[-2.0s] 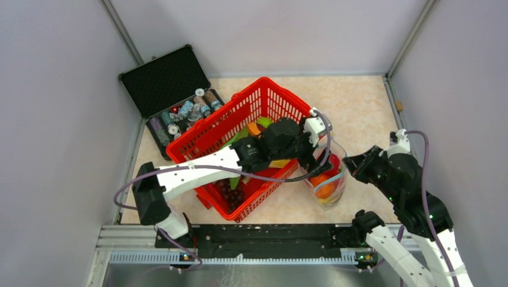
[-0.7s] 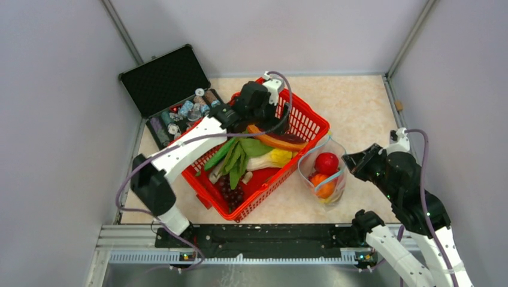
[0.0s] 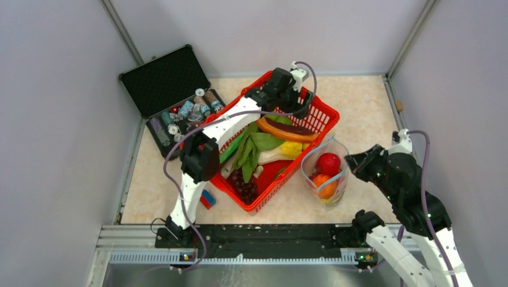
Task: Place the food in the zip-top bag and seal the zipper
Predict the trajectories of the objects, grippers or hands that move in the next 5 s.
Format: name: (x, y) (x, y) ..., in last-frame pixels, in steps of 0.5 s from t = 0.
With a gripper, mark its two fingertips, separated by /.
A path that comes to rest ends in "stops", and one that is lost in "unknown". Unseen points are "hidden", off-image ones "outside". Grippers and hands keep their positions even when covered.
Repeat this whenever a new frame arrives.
red plastic basket of vegetables: (261, 140) (282, 123) (282, 123) (282, 123) (291, 113) (303, 99) (311, 89) stops
robot's left gripper: (291, 105)/(308, 114) (308, 79)/(324, 89) (295, 69)/(311, 87) (268, 164)/(275, 189) (251, 169)/(269, 184) (258, 134)/(277, 143) (255, 123)/(274, 130) (245, 119)/(264, 122) (273, 150)/(288, 157) (292, 161)/(307, 166) (300, 170)/(306, 173)

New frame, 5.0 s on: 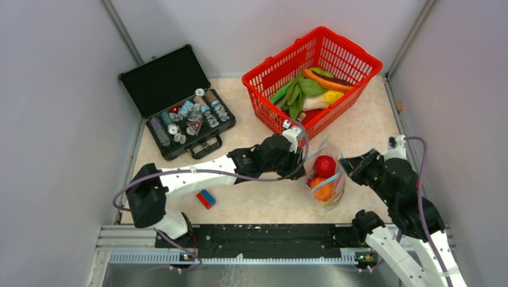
clear zip-top bag of toy food: (322, 174) (316, 175) (297, 180) (290, 183) (284, 185) (282, 186) stops
robot's left gripper: (301, 171)/(305, 173) (302, 171)/(302, 171) (288, 168)/(288, 168) (273, 170)/(273, 170) (276, 170)/(276, 170) (275, 170)/(275, 170) stops
robot's right gripper: (341, 159)/(341, 160) (337, 158)/(344, 160) (333, 155)/(344, 152) (311, 174)/(322, 160) (313, 173)/(322, 156) (318, 163)/(323, 154) (317, 165)/(321, 148) (324, 159)/(331, 141) (322, 175)/(326, 153) (317, 175)/(319, 157) (310, 176)/(311, 160)

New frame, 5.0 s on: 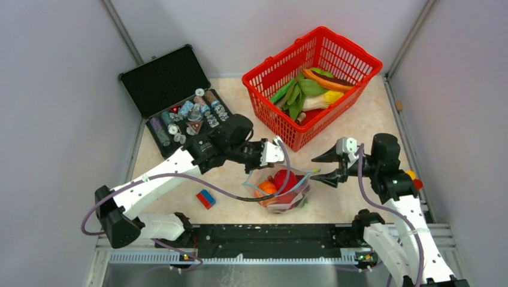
robot's left gripper: (274, 166)/(274, 166) (273, 165)/(273, 165) (273, 163)/(273, 163) (273, 145)/(275, 163) (284, 134)/(288, 162) (310, 155)/(309, 170) (314, 163)/(313, 170) (312, 168)/(312, 168) (305, 167)/(305, 167) stops

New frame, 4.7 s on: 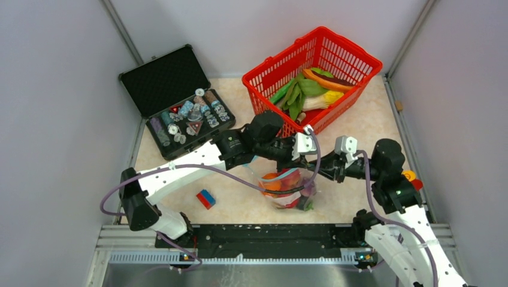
robot's left gripper: (308, 166)/(308, 166) (308, 167)/(308, 167) (308, 168)/(308, 168) (305, 167)/(305, 167) (301, 168)/(301, 168) (302, 172)/(302, 172) (302, 172)/(302, 172) (292, 171)/(292, 171) (286, 171)/(286, 171) (293, 170)/(293, 170) (294, 171)/(294, 171)
robot's right gripper: (308, 166)/(308, 163) (309, 170)/(310, 166) (309, 167)/(309, 166) (309, 167)/(309, 166) (309, 168)/(309, 168) (307, 174)/(310, 162) (304, 171)/(304, 170) (307, 170)/(307, 170) (305, 179)/(309, 161) (302, 173)/(304, 158) (301, 171)/(302, 160)

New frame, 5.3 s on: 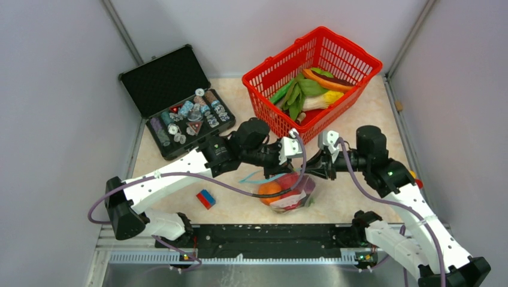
clear zip-top bag of toy food: (283, 189) (281, 190) (281, 190) (281, 189) (283, 188) (283, 187) (287, 187) (289, 186) (287, 185) (283, 180) (284, 178)
robot's left gripper: (294, 171)/(294, 171) (286, 173)/(286, 173) (269, 173)/(269, 173) (274, 170)/(274, 170) (279, 169)/(279, 169) (279, 169)/(279, 169) (268, 170)/(268, 170) (254, 169)/(254, 169) (243, 156)/(256, 178) (232, 146)/(251, 165) (225, 141)/(247, 155)
robot's right gripper: (301, 170)/(301, 167) (303, 170)/(303, 169) (306, 169)/(307, 165) (303, 165)/(307, 145) (290, 175)/(291, 156) (284, 170)/(284, 169) (288, 170)/(288, 169) (289, 168)/(289, 167) (288, 168)/(288, 168) (285, 165)/(289, 154) (306, 148)/(320, 135)

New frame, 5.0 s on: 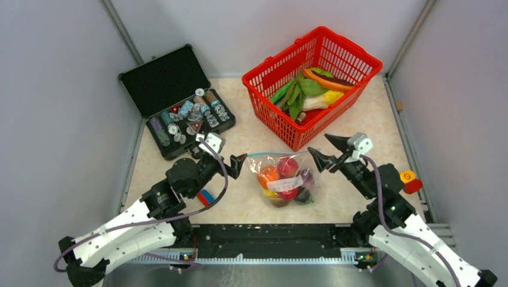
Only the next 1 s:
robot's right gripper: (309, 146)/(324, 134) (292, 166)/(303, 153) (311, 149)/(331, 143)

